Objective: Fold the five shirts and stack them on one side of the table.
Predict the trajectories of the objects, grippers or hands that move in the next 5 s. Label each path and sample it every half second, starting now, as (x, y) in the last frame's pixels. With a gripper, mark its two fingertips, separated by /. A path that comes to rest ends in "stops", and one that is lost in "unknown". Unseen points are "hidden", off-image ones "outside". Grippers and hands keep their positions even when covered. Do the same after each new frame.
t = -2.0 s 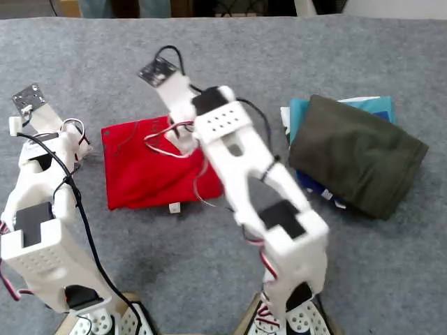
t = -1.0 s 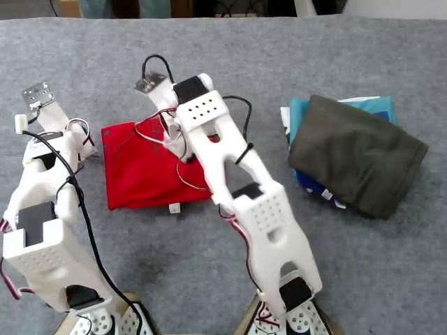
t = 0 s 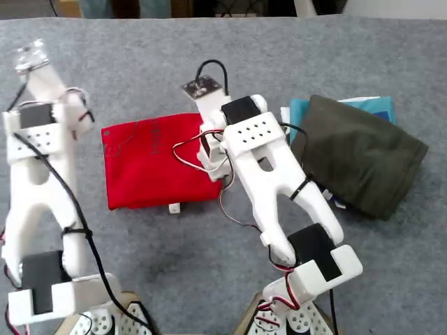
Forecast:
red folded shirt: (162, 161) (162, 162) (162, 162) (162, 161) (162, 161) (161, 160) (161, 160) (161, 160) (161, 159) (161, 157) (170, 145)
left gripper: (68, 141)/(75, 137) (100, 151)/(106, 148) (100, 150)/(107, 146) (81, 148)/(90, 143) (54, 152)/(66, 145) (27, 156)/(43, 147) (38, 151)/(60, 141) (86, 138)/(111, 130) (102, 143)/(128, 134) (114, 135)/(125, 131) (129, 117)/(135, 114)
right gripper: (223, 176)/(229, 172) (216, 180)/(223, 176) (217, 179)/(225, 175) (212, 172)/(224, 169) (200, 170)/(219, 170) (187, 169)/(213, 170) (190, 168)/(198, 168) (191, 167)/(198, 167) (192, 167)/(198, 166) (193, 165)/(199, 164) (205, 151)/(211, 150)

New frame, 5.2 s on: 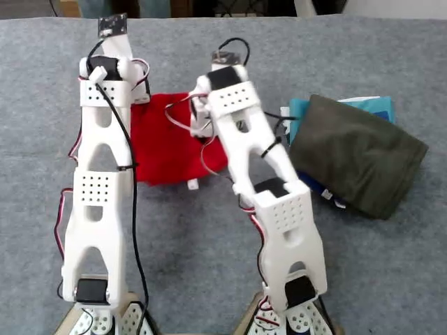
red folded shirt: (175, 137) (219, 125) (293, 119) (336, 120) (333, 129) (331, 135) (333, 133) (328, 134) stops
left gripper: (136, 107)/(142, 105) (175, 98)/(182, 97) (243, 99)/(249, 98) (286, 101)/(296, 99) (290, 106)/(310, 97) (263, 98)/(288, 87) (191, 75)/(212, 67) (104, 64)/(124, 57) (69, 111)/(89, 104) (63, 172)/(82, 166) (92, 227)/(105, 224)
right gripper: (213, 142)/(219, 141) (262, 131)/(268, 131) (334, 134)/(341, 135) (381, 138)/(388, 140) (390, 143)/(396, 146) (386, 143)/(395, 148) (360, 143)/(372, 149) (371, 129)/(381, 135) (349, 147)/(358, 150) (323, 179)/(331, 179) (303, 219)/(310, 218)

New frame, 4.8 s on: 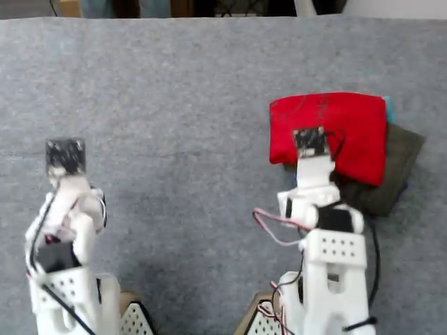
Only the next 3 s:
left gripper: (87, 221)/(103, 216) (101, 235)/(108, 236) stops
right gripper: (305, 211)/(312, 210) (300, 231)/(307, 230) (300, 236)/(307, 235) stops

